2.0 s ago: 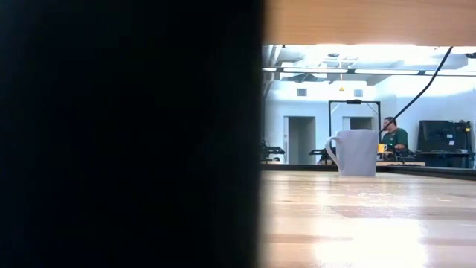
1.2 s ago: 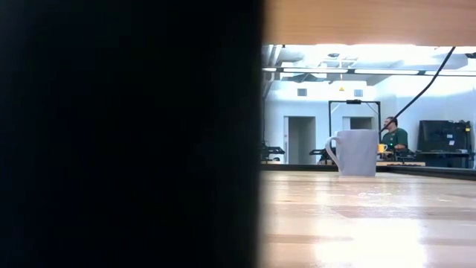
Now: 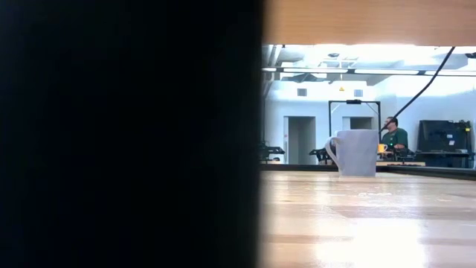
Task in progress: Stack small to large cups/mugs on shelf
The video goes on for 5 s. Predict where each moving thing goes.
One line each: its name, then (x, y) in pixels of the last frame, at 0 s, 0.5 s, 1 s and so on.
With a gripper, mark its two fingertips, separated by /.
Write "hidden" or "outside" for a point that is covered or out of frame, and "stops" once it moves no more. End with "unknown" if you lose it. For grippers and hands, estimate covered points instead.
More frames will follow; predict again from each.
robot's right gripper: outside outside outside (334, 32)/(343, 39) (345, 61)/(356, 64) (344, 78)/(354, 79) (378, 78)/(389, 79) (377, 96)/(390, 98) (370, 110)/(383, 110) (364, 111)/(376, 111) (372, 128)/(385, 129)

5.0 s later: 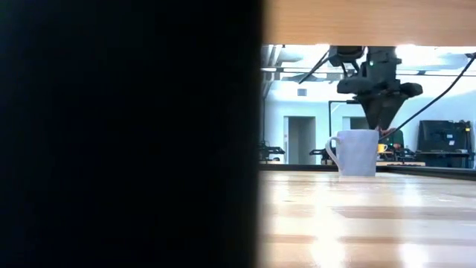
white ceramic mug: (355, 153) (355, 153) (355, 153) (355, 152) (353, 152) (353, 122) (359, 56) hidden hidden hidden hidden
robot's right gripper: (372, 128)/(385, 129) (365, 129)/(378, 129) (366, 139)/(380, 140) (366, 142)/(371, 142) (363, 141)/(365, 141) (358, 114)/(359, 114) (359, 48)/(360, 49) outside/(406, 0) outside outside outside

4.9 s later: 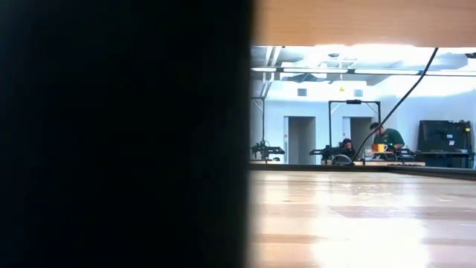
robot's right gripper: outside outside outside outside outside outside outside outside (234, 15)/(236, 21) outside outside

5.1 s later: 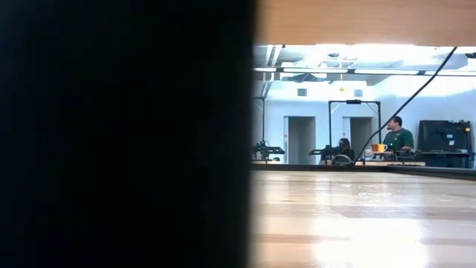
robot's right gripper: outside outside outside outside (364, 1)/(357, 14) (383, 26)/(375, 38) (382, 57)/(373, 66) (377, 74)/(369, 81) stops

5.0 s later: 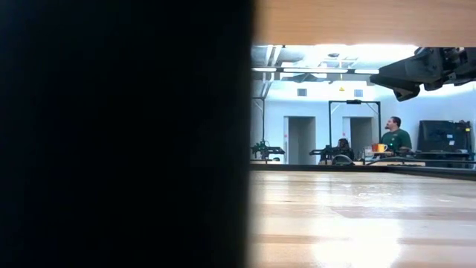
robot's left gripper: (137, 83)/(141, 78) (135, 85)/(140, 78) (137, 75)/(143, 67) (144, 70)/(154, 64) (143, 93)/(154, 92) (153, 127)/(160, 130) (152, 139)/(157, 142) (155, 140)/(156, 141) (155, 140)/(156, 141) (159, 140)/(159, 140) (176, 117)/(176, 117)

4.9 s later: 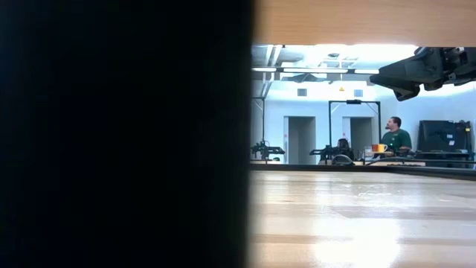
robot's left gripper: (172, 126)/(172, 126) (211, 59)/(211, 59) (240, 9)/(240, 9) outside outside outside outside outside outside outside outside
robot's right gripper: (377, 75)/(369, 82) (377, 75)/(369, 81) (375, 87)/(367, 92) (373, 99)/(365, 104) (373, 100)/(366, 105) stops

